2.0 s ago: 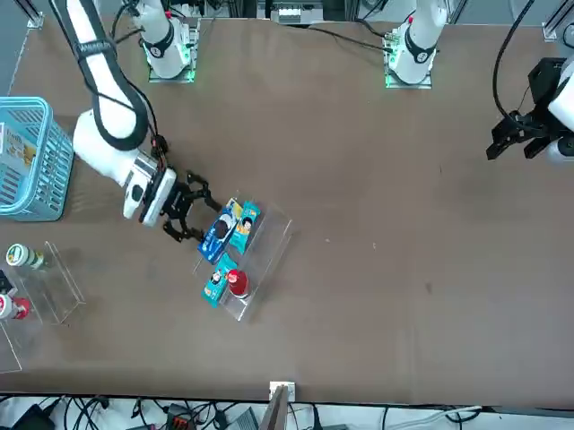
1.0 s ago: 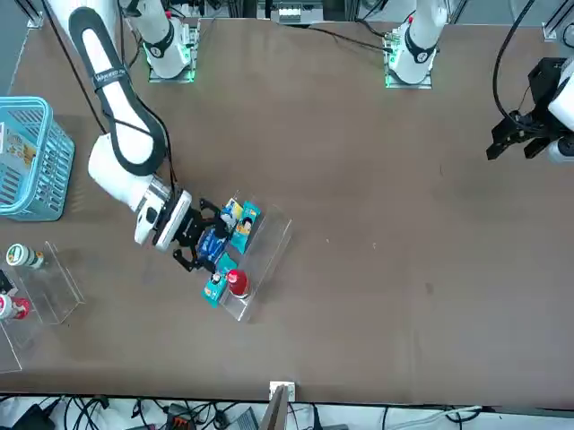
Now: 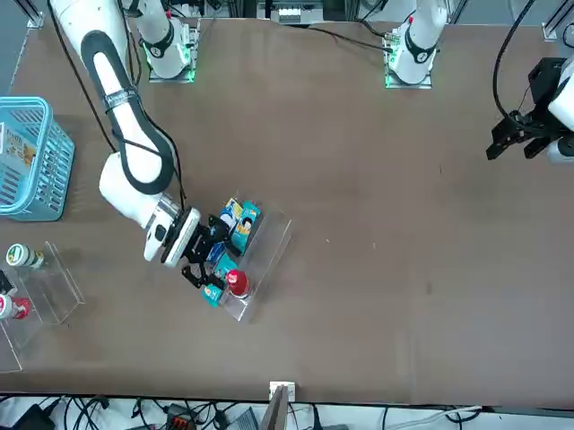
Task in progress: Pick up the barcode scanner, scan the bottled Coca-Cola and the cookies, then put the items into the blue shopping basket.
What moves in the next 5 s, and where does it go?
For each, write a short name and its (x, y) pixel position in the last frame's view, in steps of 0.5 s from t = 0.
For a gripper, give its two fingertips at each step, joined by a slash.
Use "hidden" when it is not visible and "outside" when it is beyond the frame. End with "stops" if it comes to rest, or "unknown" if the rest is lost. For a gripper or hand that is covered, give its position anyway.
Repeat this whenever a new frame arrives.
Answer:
red Coca-Cola bottle: (238, 283) (238, 283) (238, 283) (238, 283) (238, 283) (236, 286) (222, 281) (165, 243) (102, 193) (41, 157) hidden
left gripper: (239, 254)/(223, 287) (244, 258)/(227, 291) (247, 262)/(230, 296) (249, 266)/(232, 300) (251, 270)/(236, 301) (249, 274)/(234, 304) (236, 268)/(222, 299) (177, 228)/(165, 261) (114, 175)/(100, 207) (53, 139)/(34, 164) outside

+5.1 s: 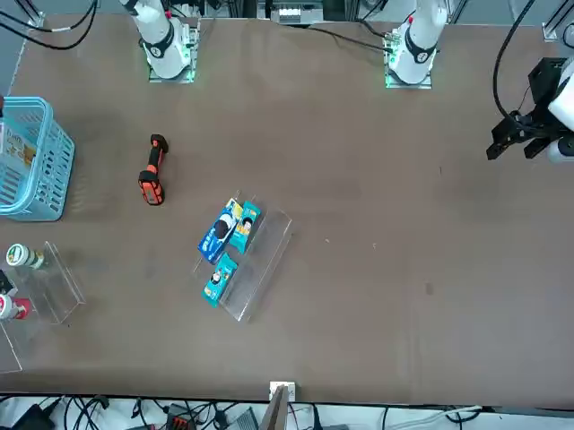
red Coca-Cola bottle: hidden hidden hidden (1, 148) (4, 151) (9, 154) (15, 156) stops
left gripper: outside outside (7, 132)/(0, 146) (12, 140)/(0, 155) (13, 141)/(0, 158) outside outside outside (13, 100)/(0, 102) (39, 95)/(0, 97) (52, 99)/(9, 99)

